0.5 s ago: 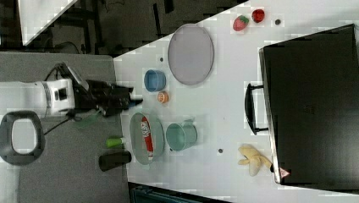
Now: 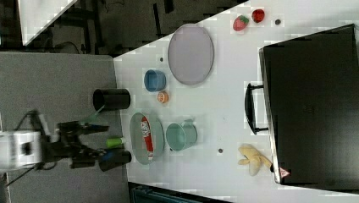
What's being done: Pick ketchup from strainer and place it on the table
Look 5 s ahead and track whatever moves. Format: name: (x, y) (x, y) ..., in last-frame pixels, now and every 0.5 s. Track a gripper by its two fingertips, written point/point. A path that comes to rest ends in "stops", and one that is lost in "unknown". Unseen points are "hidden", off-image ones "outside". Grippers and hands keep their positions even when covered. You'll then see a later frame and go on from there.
red ketchup bottle: (148, 136) (148, 136) (148, 136) (148, 136) (148, 136) (148, 136) (148, 136) (147, 134) (137, 134) (139, 121) (144, 106)
black robot gripper: (109, 128)/(112, 154) (113, 132)/(113, 151) (117, 137)/(114, 147) (121, 141)/(116, 143) (138, 142)/(134, 144) (152, 142)/(150, 144) (153, 139)/(151, 140) (153, 135)/(150, 135) (144, 135)/(141, 136) (146, 123)/(144, 124) (150, 108)/(148, 110)

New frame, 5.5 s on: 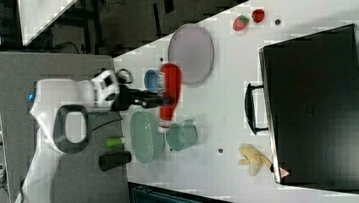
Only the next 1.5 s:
red ketchup bottle: (169, 94) (204, 109) (213, 114) (221, 119)
black robot gripper: (173, 99)/(173, 101) (207, 114)/(208, 117) (214, 117)/(215, 120) (221, 119)/(221, 122)

